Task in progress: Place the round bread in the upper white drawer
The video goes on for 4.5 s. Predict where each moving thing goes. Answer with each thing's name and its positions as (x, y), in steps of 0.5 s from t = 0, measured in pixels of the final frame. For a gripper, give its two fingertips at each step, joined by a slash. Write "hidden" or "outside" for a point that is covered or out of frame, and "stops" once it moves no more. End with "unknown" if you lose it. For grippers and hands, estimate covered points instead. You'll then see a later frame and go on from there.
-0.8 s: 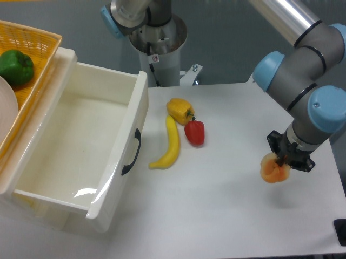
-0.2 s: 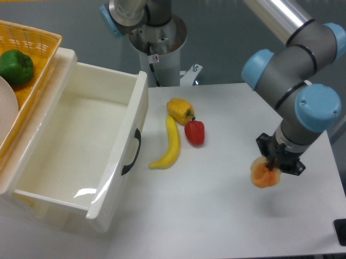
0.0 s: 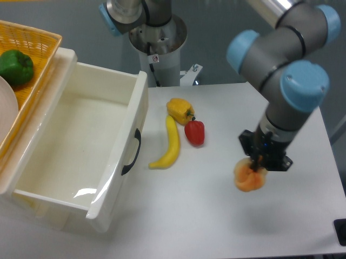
round orange bread: (250, 175) (211, 170) (138, 162) (121, 151) (104, 139) (92, 129) (87, 121) (89, 116) stops
gripper: (255, 167)/(255, 167) (213, 160)/(213, 160) (143, 152)/(143, 152) (95, 143)/(95, 143) (83, 146)/(73, 135) (86, 147)/(69, 130) (118, 155)/(98, 139) (202, 160)/(166, 144) (256, 150)/(223, 137) (269, 165)/(241, 146)

